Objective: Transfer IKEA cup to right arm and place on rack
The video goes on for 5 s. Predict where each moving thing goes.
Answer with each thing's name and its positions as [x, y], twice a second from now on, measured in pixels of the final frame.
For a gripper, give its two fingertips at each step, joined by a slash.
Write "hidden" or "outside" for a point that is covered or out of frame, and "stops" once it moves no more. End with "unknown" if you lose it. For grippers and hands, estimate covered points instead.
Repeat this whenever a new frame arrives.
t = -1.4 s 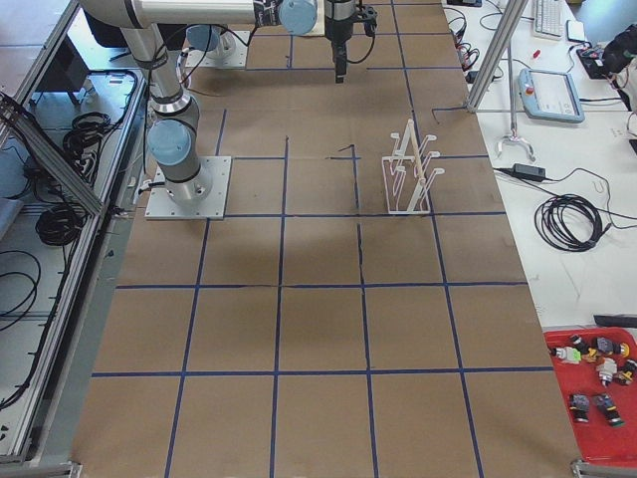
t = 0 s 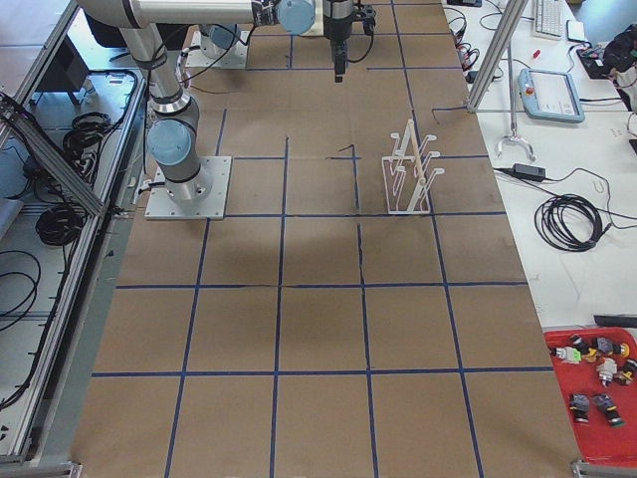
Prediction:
robot's left gripper: outside outside [334, 3]/[336, 13] [334, 13]/[334, 24] [334, 14]/[333, 25] [335, 15]/[335, 25] [337, 19]/[337, 21] [341, 4]/[341, 4] outside outside outside
robot's right gripper: [336, 62]/[339, 81] [338, 61]/[340, 80] [355, 47]/[351, 70] [363, 45]/[357, 70] [365, 38]/[356, 66] [359, 31]/[348, 59] [358, 28]/[347, 56] [358, 28]/[347, 56] [359, 29]/[347, 56] stops

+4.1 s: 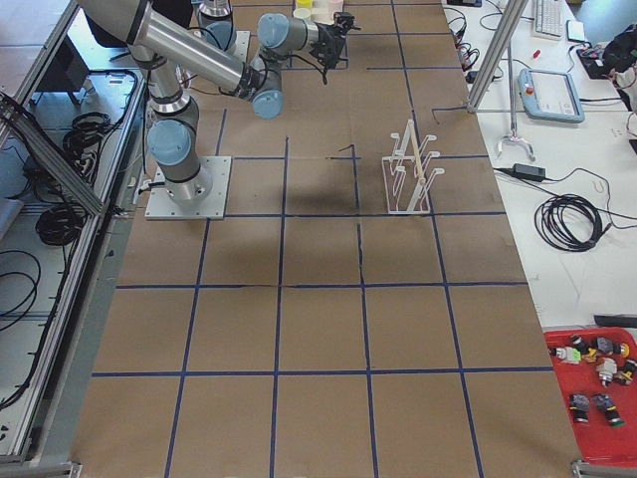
light blue cup: hidden hidden hidden hidden [386, 9] [380, 17] [374, 26] [370, 30] stops
robot's left gripper: outside outside outside outside [377, 6]/[376, 6] [370, 23]/[369, 23] [362, 26]/[362, 26] stops
robot's right gripper: [359, 30]/[347, 57] [359, 31]/[347, 58] [361, 36]/[347, 61] [362, 38]/[346, 60] [362, 31]/[347, 55] [360, 30]/[345, 52] [365, 29]/[348, 51] [373, 27]/[357, 48] [379, 26]/[362, 48] stops

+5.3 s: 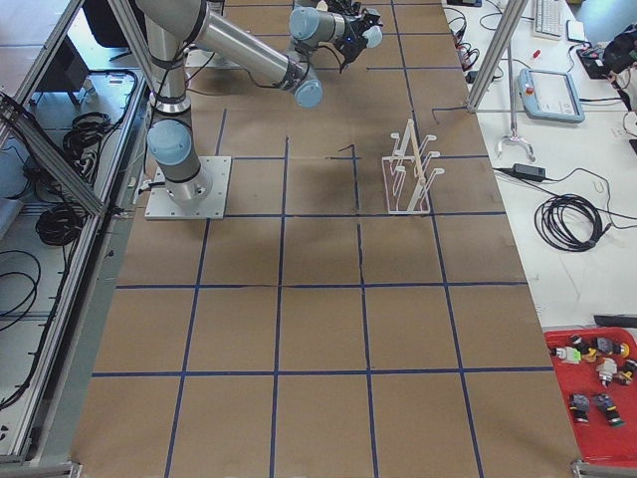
light blue cup: [370, 33] [371, 33] [371, 32] [373, 33] [389, 43] [405, 53] [423, 75] [439, 97] [441, 109] [441, 120] [437, 130]
robot's left gripper: [358, 27]/[358, 27] [358, 26]/[358, 26] [364, 24]/[352, 26] [369, 19]/[347, 22] [375, 6]/[355, 8] outside outside outside outside outside outside
robot's right gripper: [381, 25]/[366, 45] [380, 27]/[367, 43] [379, 27]/[368, 42] [380, 26]/[368, 42] [390, 30]/[378, 47] [412, 44]/[405, 65] [429, 62]/[426, 83] [445, 86]/[446, 104] [448, 101]/[451, 117] [446, 109]/[449, 124] [442, 115]/[445, 130]

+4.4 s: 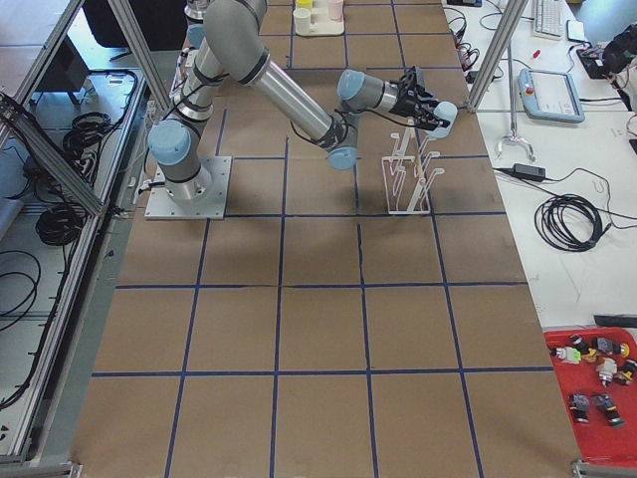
light blue cup: [442, 118] [437, 129] [433, 139] [429, 147] stops
robot's left gripper: outside outside outside outside outside outside outside/[307, 7] [304, 7]/[302, 17] [304, 13]/[303, 23] [302, 15]/[302, 25] [302, 20]/[302, 24]
robot's right gripper: [447, 108]/[450, 123] [443, 114]/[446, 129] [439, 118]/[442, 134] [438, 113]/[441, 135] [440, 94]/[444, 116] [433, 48]/[438, 72] [414, 24]/[415, 54] [402, 19]/[399, 51] [398, 21]/[390, 51] [399, 23]/[389, 52] [400, 30]/[390, 58]

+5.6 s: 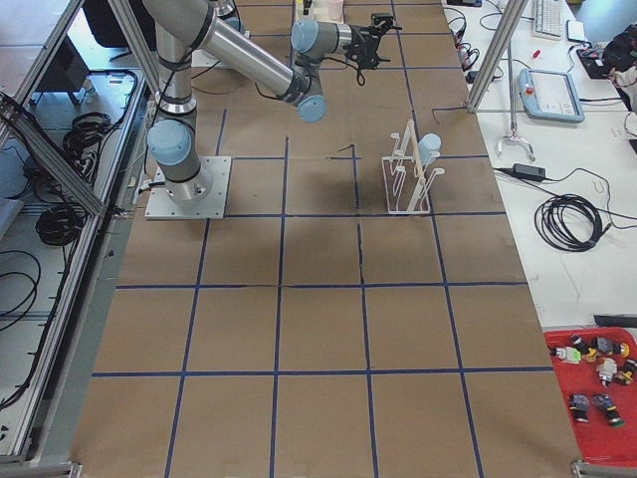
cream cup: [304, 14] hidden hidden hidden hidden [403, 5] [393, 18] [384, 30] stops
robot's left gripper: [309, 12]/[309, 12] outside outside outside outside outside [382, 20]/[382, 20] [372, 27]/[372, 27] stops
robot's right gripper: [401, 30]/[390, 58] [401, 29]/[391, 57] [402, 28]/[391, 57] [401, 30]/[391, 58] [399, 31]/[386, 57] [392, 24]/[378, 47] stops

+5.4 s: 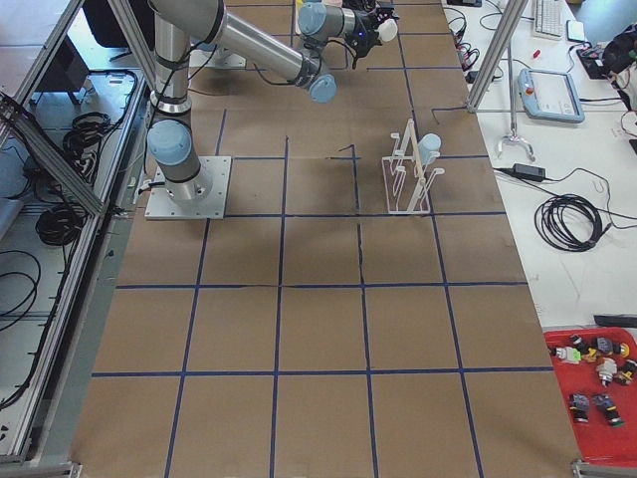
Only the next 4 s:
cream cup: [385, 27] [386, 27] [386, 28] [387, 29] [388, 29] [397, 38] [414, 56] [429, 81] [443, 105]
robot's left gripper: [372, 24]/[372, 24] [372, 24]/[372, 24] [372, 25]/[372, 25] [377, 22]/[368, 25] [382, 18]/[360, 23] [389, 4]/[370, 9] outside outside outside
robot's right gripper: [397, 19]/[382, 42] [397, 19]/[383, 41] [397, 21]/[385, 38] [396, 21]/[385, 38] [397, 21]/[386, 38] [407, 28]/[396, 45] [425, 46]/[415, 67] [441, 68]/[436, 92] [452, 93]/[451, 115]

